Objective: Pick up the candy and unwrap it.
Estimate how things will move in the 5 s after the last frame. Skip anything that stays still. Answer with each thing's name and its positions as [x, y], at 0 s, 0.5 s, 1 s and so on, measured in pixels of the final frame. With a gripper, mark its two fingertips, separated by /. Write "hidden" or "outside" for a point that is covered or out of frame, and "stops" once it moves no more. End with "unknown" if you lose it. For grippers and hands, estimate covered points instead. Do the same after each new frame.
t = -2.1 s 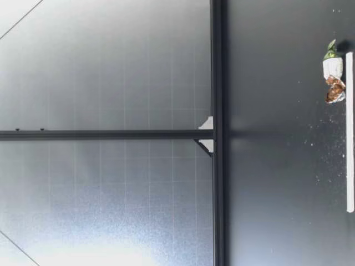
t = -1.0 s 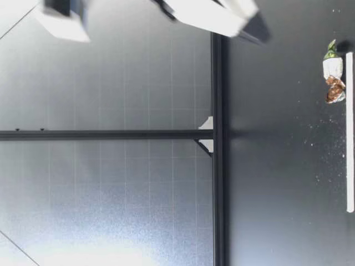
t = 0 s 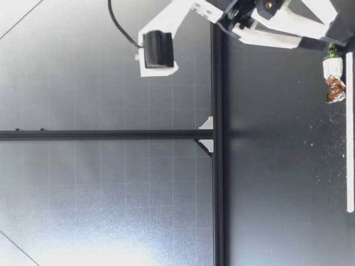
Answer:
green, white and brown candy wrapper: [334, 72] [333, 73] [328, 84] [266, 105] [205, 127] [143, 149] [141, 149] [142, 150] [132, 152] [128, 150] [131, 147]
robot's left gripper: outside outside outside outside [118, 239]/[127, 256] [119, 193]/[132, 210] [124, 172]/[139, 184] [133, 177]/[134, 177] [125, 195]/[125, 195] [121, 180]/[121, 180] [124, 184]/[124, 184]
robot's right gripper: [337, 31]/[304, 42] [330, 36]/[306, 41] [324, 42]/[323, 43] [234, 71]/[234, 71] [160, 100]/[160, 100] [141, 112]/[141, 112] [140, 113]/[140, 113] [140, 113]/[140, 113] [133, 102]/[133, 102] [124, 115]/[124, 115] [128, 100]/[128, 100]

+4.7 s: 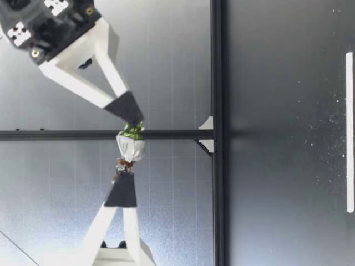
green, white and brown candy wrapper: [130, 148] [133, 146] [137, 145] [139, 145] [136, 143] [137, 144] [138, 147] [139, 149] [146, 150] [151, 149] [153, 143]
beige candy: hidden hidden hidden hidden hidden [138, 141] [138, 141] [141, 143] [148, 144] [260, 148] hidden
robot's left gripper: [122, 180]/[122, 180] [124, 184]/[124, 184] [130, 187]/[130, 187] [125, 184]/[125, 184] [122, 183]/[122, 183] [124, 184]/[124, 184] [131, 186]/[131, 186] [141, 175]/[148, 188] [151, 151]/[143, 154] [178, 146]/[174, 139] [201, 160]/[205, 156]
robot's right gripper: [127, 111]/[127, 111] [124, 102]/[124, 102] [112, 100]/[124, 102] [69, 130]/[90, 128] [103, 143]/[117, 138] [113, 141]/[116, 140] [113, 138]/[114, 138] [109, 141]/[110, 141] [123, 145]/[124, 144] [129, 143]/[129, 143] [125, 137]/[125, 137]

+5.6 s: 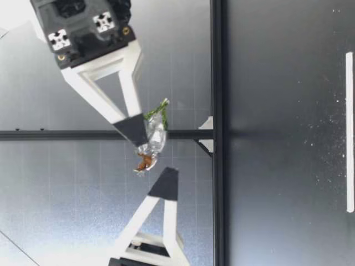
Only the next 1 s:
green, white and brown candy wrapper: [154, 136] [316, 155] [342, 156]
robot's left gripper: [165, 172]/[167, 175] [151, 183]/[151, 186] [109, 227]/[105, 234]
robot's right gripper: [130, 134]/[133, 132] [127, 109]/[133, 110] [71, 65]/[80, 70]

